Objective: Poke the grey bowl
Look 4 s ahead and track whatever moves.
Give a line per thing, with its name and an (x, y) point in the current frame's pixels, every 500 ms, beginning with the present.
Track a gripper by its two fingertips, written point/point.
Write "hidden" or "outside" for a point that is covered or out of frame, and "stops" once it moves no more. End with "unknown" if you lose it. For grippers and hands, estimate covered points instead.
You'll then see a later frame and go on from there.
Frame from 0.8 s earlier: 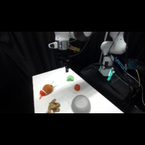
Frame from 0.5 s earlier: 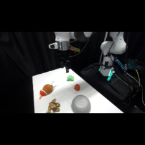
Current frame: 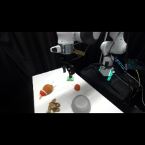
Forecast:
black robot gripper: (65, 72)/(70, 78) (67, 80)/(69, 82) (70, 85)/(72, 86) (75, 90)/(75, 91) (78, 96)/(79, 97) (80, 100)/(81, 100) (80, 99)/(81, 100) (79, 95)/(79, 96) (76, 91)/(77, 92)

